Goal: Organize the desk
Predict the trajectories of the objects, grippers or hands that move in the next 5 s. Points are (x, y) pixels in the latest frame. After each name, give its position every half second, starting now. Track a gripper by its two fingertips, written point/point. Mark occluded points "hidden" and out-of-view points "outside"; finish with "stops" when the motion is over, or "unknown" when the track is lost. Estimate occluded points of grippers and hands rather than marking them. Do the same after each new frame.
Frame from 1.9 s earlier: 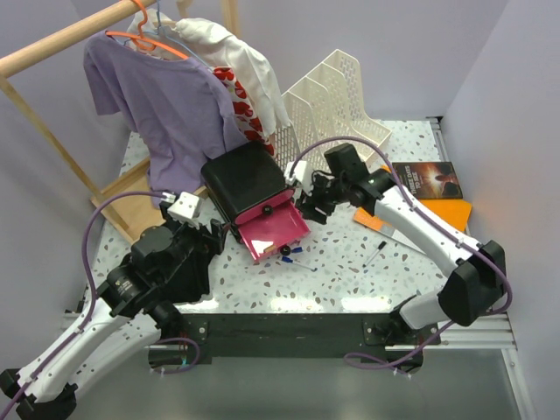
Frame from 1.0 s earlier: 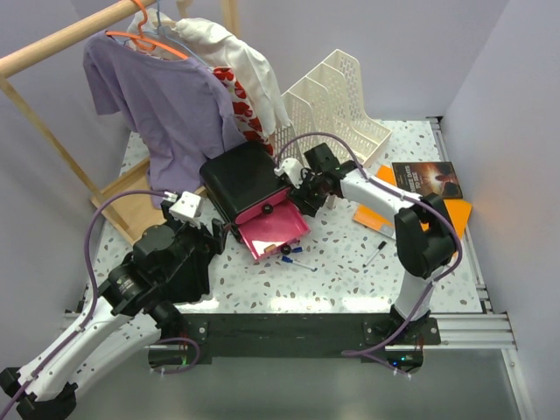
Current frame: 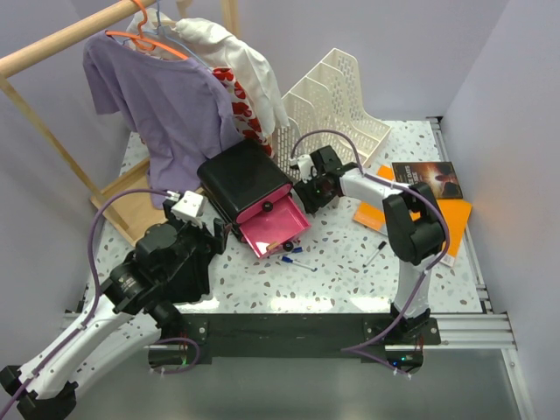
pink middle drawer: (273, 227) (273, 227) (273, 227) (273, 227) (273, 227) (273, 227) (273, 227) (273, 227) (270, 223) (260, 211) (255, 205)
grey eraser: hidden hidden hidden hidden (292, 207) (285, 220) (281, 229) (280, 229) (279, 228) hidden hidden
robot's left gripper: (199, 211)/(230, 223) (199, 211)/(231, 223) (199, 211)/(230, 223) (199, 211)/(230, 223) (203, 211)/(234, 224) (211, 214)/(240, 229) (212, 213)/(241, 225) (217, 208)/(247, 207) (215, 209)/(243, 201) stops
robot's right gripper: (308, 210)/(318, 201) (309, 207)/(317, 200) (312, 203)/(313, 202) (324, 204)/(326, 203) (303, 210)/(304, 207) (285, 221)/(288, 208) (300, 256)/(299, 253) (302, 256)/(302, 255) (292, 239)/(292, 237) (277, 225)/(276, 217) (277, 224)/(277, 208)

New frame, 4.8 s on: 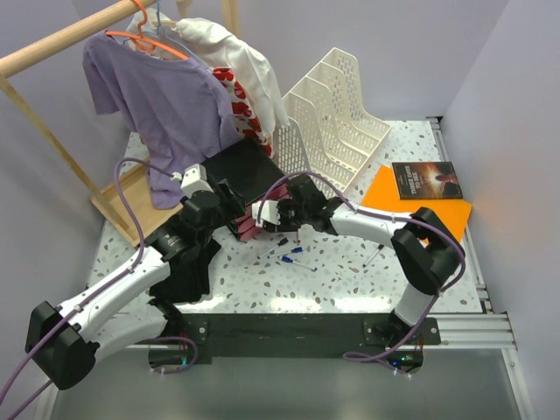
robot's left gripper: (218, 208)/(242, 198) (208, 208)/(237, 202) (222, 209)/(236, 213) (273, 243)/(274, 244) (281, 235)/(282, 236) (269, 221)/(278, 228) (266, 218)/(281, 230) (207, 203)/(240, 212) (196, 224)/(227, 226) (196, 229)/(225, 229) (198, 230)/(227, 230)
robot's right gripper: (277, 224)/(276, 211) (278, 228)/(278, 213) (289, 230)/(289, 229) (325, 205)/(326, 204) (335, 208)/(336, 206) (334, 209)/(335, 206) (332, 214)/(333, 210) (288, 248)/(294, 232) (262, 233)/(279, 224) (265, 237)/(280, 230) (262, 228)/(273, 224)

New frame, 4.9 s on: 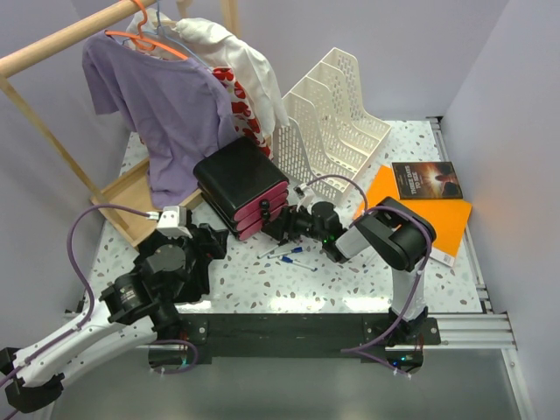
pink bottom drawer: (255, 213) (257, 216) (263, 222) (268, 228) stops
robot's left gripper: (198, 230)/(227, 229) (198, 232)/(227, 230) (200, 234)/(229, 233) (206, 235)/(234, 238) (243, 239)/(265, 252) (282, 254)/(299, 274) (309, 257)/(313, 282) (310, 256)/(310, 271) (309, 267)/(309, 269) (301, 269)/(301, 271) (280, 222)/(281, 224)
robot's right gripper: (262, 228)/(273, 224) (264, 227)/(269, 225) (277, 239)/(282, 238) (282, 245)/(291, 237) (308, 243)/(310, 225) (330, 230)/(338, 212) (336, 228)/(344, 210) stops

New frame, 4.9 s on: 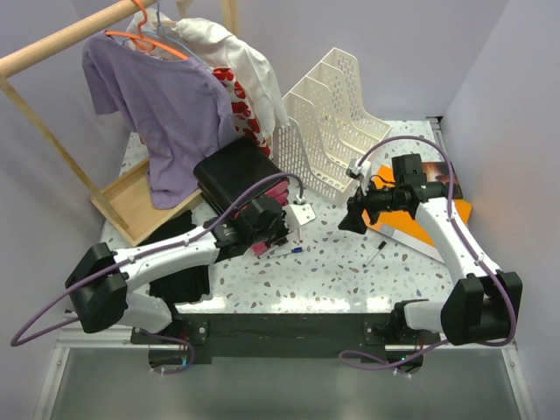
black-capped marker: (375, 254) (375, 254) (375, 254) (375, 254) (375, 254) (362, 251) (331, 245) (311, 240) hidden hidden (269, 224)
robot's left gripper: (282, 225)/(283, 227) (272, 218)/(278, 228) (270, 202)/(284, 222) (230, 203)/(256, 229) (221, 203)/(249, 226) (219, 202)/(247, 225) (216, 203)/(244, 225) (191, 197)/(225, 213) (173, 197)/(210, 207) (183, 197)/(218, 210) (252, 225)/(271, 248)
robot's right gripper: (339, 226)/(347, 208) (339, 226)/(347, 208) (345, 225)/(354, 205) (351, 240)/(361, 218) (378, 264)/(368, 237) (376, 249)/(372, 242) (354, 252)/(353, 251) (293, 226)/(293, 225) (273, 227)/(270, 219) (280, 235)/(277, 220) (310, 230)/(317, 207)

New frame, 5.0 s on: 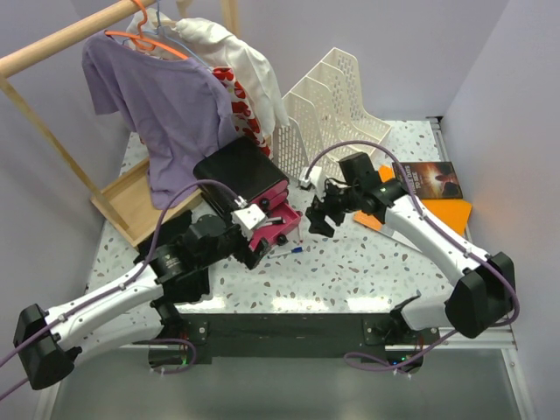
robot's left gripper: (252, 225)/(271, 248) (291, 251)/(308, 271) (294, 248)/(307, 266) (290, 244)/(300, 260) (291, 247)/(298, 259) (292, 249)/(297, 259) (297, 254)/(301, 262) (294, 254)/(299, 262) (289, 252)/(290, 253) (271, 214)/(273, 215) (272, 213)/(279, 220)
robot's right gripper: (309, 230)/(317, 207) (317, 223)/(327, 204) (321, 222)/(330, 203) (322, 222)/(332, 204) (325, 220)/(336, 203) (326, 219)/(337, 201) (326, 219)/(337, 201) (326, 218)/(338, 200) (324, 221)/(335, 203) (323, 225)/(332, 207) (323, 225)/(332, 207)

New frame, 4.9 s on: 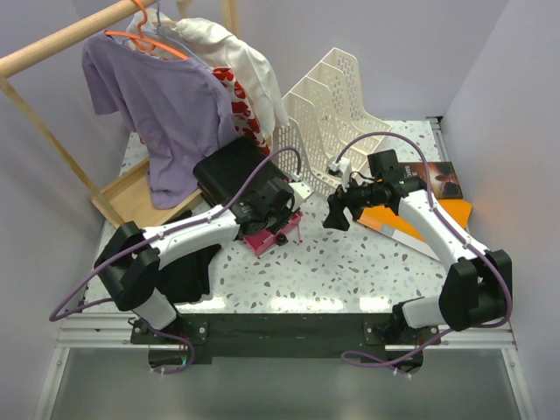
red-capped marker: (299, 227) (299, 227) (300, 227) (302, 227) (304, 225) (307, 220) (310, 215) (297, 213) hidden hidden hidden
robot's left gripper: (272, 213)/(279, 220) (267, 206)/(283, 222) (221, 192)/(250, 211) (202, 207)/(232, 224) (200, 205)/(232, 221) (200, 204)/(231, 220) (200, 204)/(231, 220) (199, 204)/(231, 220) (198, 203)/(230, 219) (196, 203)/(228, 218) (202, 205)/(233, 222)
robot's right gripper: (323, 225)/(332, 207) (322, 226)/(331, 208) (303, 234)/(315, 218) (298, 230)/(316, 220) (304, 229)/(314, 225) (313, 227)/(314, 227) (321, 219)/(322, 219) (310, 215)/(310, 214) (289, 230)/(288, 229) (276, 225)/(274, 218) (280, 226)/(277, 210)

